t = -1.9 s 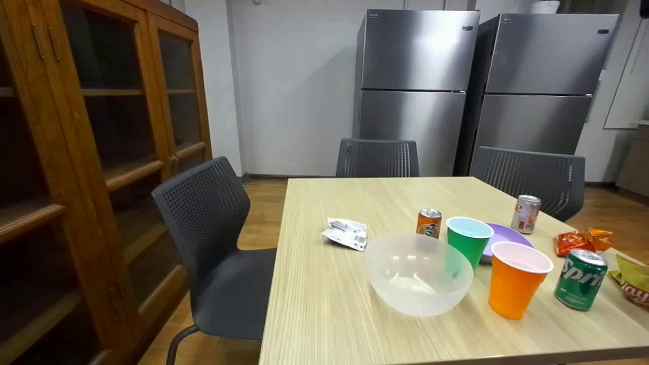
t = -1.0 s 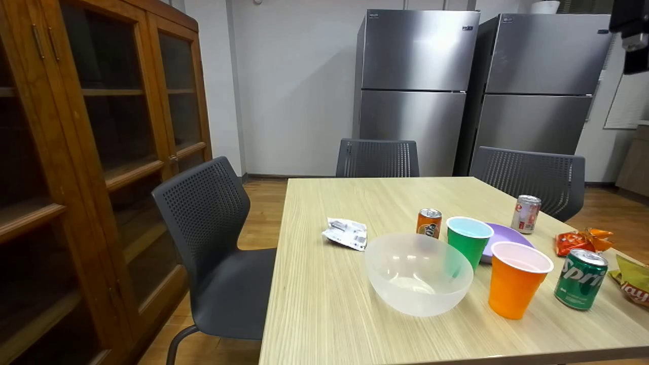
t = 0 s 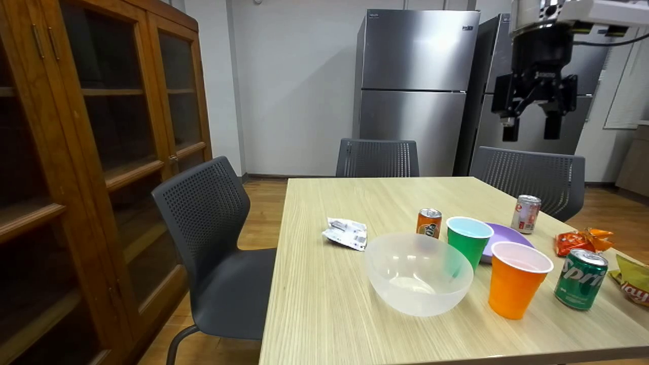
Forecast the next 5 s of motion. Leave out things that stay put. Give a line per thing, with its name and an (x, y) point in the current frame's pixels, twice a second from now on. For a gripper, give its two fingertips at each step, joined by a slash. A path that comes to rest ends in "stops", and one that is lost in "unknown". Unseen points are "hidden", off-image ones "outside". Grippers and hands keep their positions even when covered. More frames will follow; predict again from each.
orange Fanta can: (428, 229) (428, 229) (428, 229) (428, 229) (428, 229) (428, 229) (428, 229) (428, 229) (428, 229) (428, 227) (435, 213)
gripper: (548, 139)/(513, 142) (503, 166)/(469, 169) (479, 182)/(445, 185) (464, 198)/(430, 201) (452, 210)/(420, 212) (444, 215)/(413, 217) (442, 219)/(411, 222) (443, 219)/(412, 222) (439, 222)/(418, 224) (439, 222)/(418, 224) (445, 204)/(424, 206)

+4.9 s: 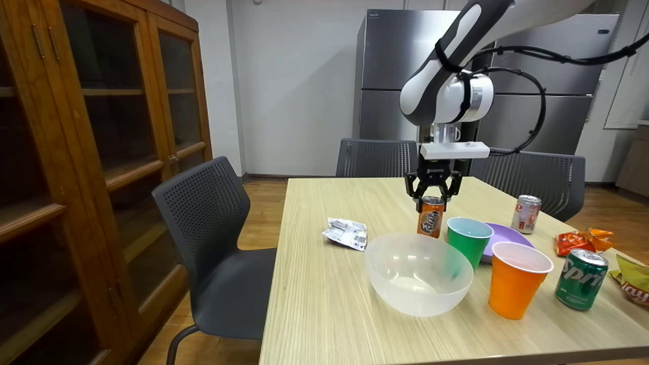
orange Fanta can: (430, 218) (450, 199) (474, 198) (487, 202) (481, 210) (474, 215) (471, 220) stops
gripper: (442, 211)/(421, 212) (462, 191)/(439, 192) (491, 188)/(467, 189) (502, 195)/(478, 196) (493, 203)/(470, 204) (487, 208)/(465, 209) (490, 203)/(460, 204) (494, 184)/(461, 186) (512, 168)/(477, 170) (525, 173)/(490, 171) (534, 183)/(498, 181)

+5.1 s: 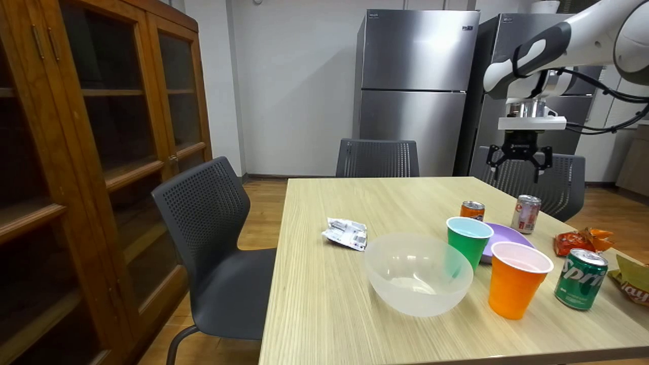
silver Diet Coke can: (525, 214) (525, 214) (525, 214) (525, 214) (525, 214) (525, 214) (525, 214) (524, 211) (517, 199) (505, 183) (502, 181)
gripper: (535, 184)/(499, 181) (546, 189)/(509, 186) (553, 197)/(515, 192) (544, 202)/(508, 195) (542, 205)/(508, 198) (547, 207)/(512, 200) (545, 209)/(517, 203) (542, 208)/(518, 203) (534, 192)/(511, 188) (520, 178)/(498, 174) (513, 170)/(490, 167)

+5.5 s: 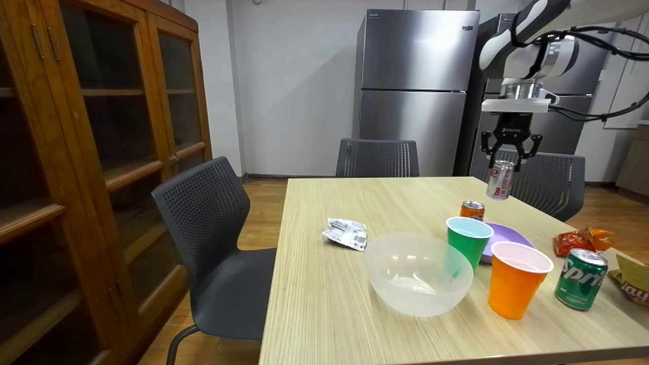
silver Diet Coke can: (500, 179) (506, 192) (512, 204) (516, 214) (513, 218) (507, 221) stops
gripper: (517, 173)/(493, 170) (527, 190)/(501, 186) (536, 202)/(508, 198) (534, 206)/(507, 201) (531, 210)/(504, 206) (524, 212)/(499, 208) (525, 212)/(494, 207) (529, 196)/(491, 190) (542, 177)/(500, 173) (566, 185)/(517, 183) (585, 199)/(531, 197)

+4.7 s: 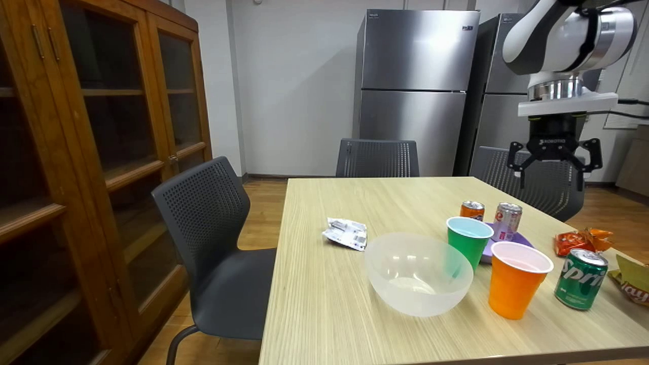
gripper: (577, 191)/(525, 189) (585, 199)/(531, 197) (587, 194)/(536, 196) (587, 209)/(541, 212) (595, 225)/(554, 229) (599, 240)/(563, 245) (607, 252)/(575, 258) (608, 257)/(577, 264) (605, 259)/(576, 267) (604, 266)/(578, 272) (602, 269)/(583, 275)

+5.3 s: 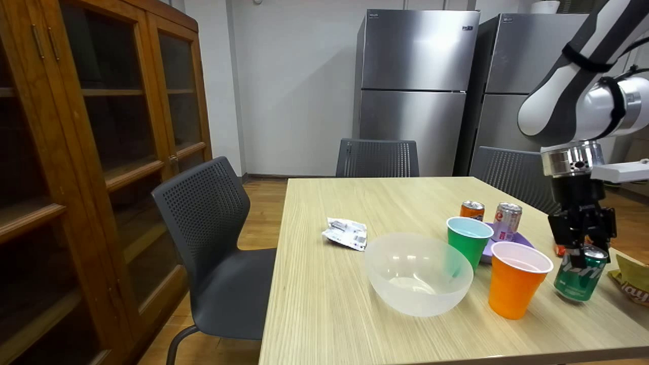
green Sprite can: (580, 273) (575, 252) (560, 234) (538, 229) (521, 232) (514, 235) stops
gripper: (602, 262)/(583, 268) (598, 242)/(579, 248) (581, 222)/(565, 228) (555, 217)/(541, 222) (537, 222)/(524, 227) (530, 224)/(517, 229) (528, 224)/(514, 230) (530, 213)/(510, 220) (538, 199)/(518, 206) (561, 196)/(536, 201) (584, 201)/(550, 201)

